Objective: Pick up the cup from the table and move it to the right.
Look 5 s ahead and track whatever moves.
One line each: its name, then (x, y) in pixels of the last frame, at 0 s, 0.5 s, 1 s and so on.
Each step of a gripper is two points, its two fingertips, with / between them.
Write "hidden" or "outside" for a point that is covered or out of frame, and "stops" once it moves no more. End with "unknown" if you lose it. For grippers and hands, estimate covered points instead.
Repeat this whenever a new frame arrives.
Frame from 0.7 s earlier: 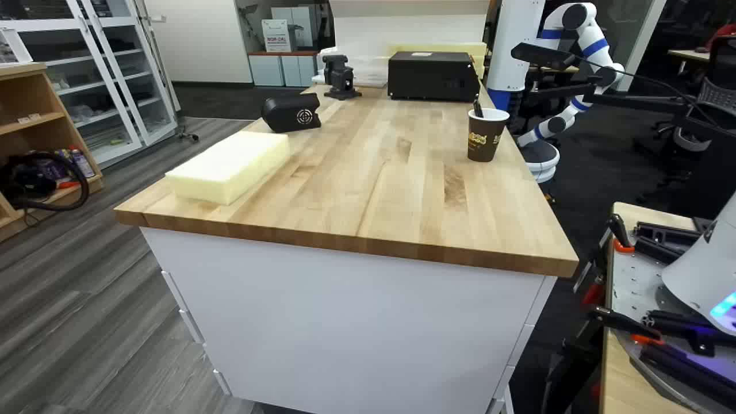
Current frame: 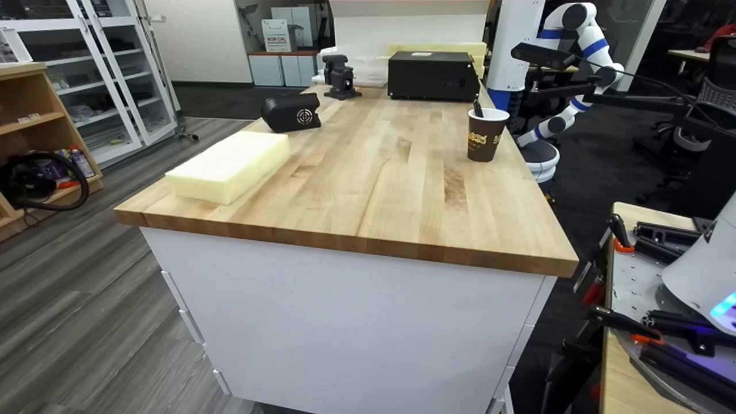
gripper: outside outside (612, 4)/(597, 10) (575, 26)/(563, 35) (526, 60)/(515, 66) (511, 90)/(503, 92) (505, 108)/(498, 109) (497, 114)/(488, 119) (491, 123)/(484, 128) (487, 126)/(485, 128) (485, 120)/(485, 121)

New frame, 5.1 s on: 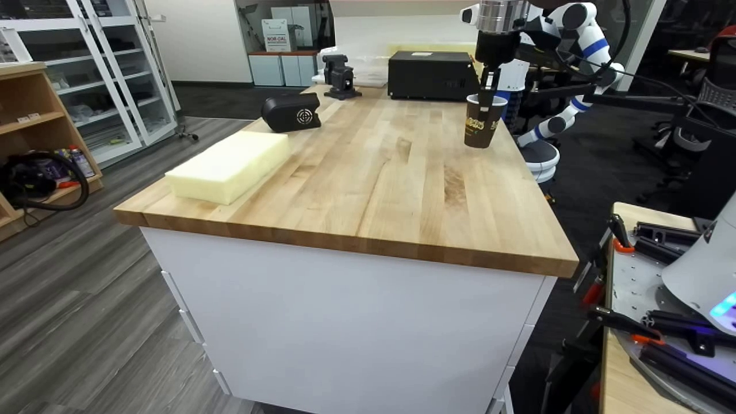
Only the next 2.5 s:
dark brown paper cup: (483, 121) (466, 120) (449, 122) (421, 144) (403, 154) (398, 155)
gripper: (482, 118)/(482, 119) (463, 113)/(463, 114) (450, 119)/(451, 120) (422, 146)/(422, 147) (400, 146)/(400, 149) (384, 115)/(388, 129)

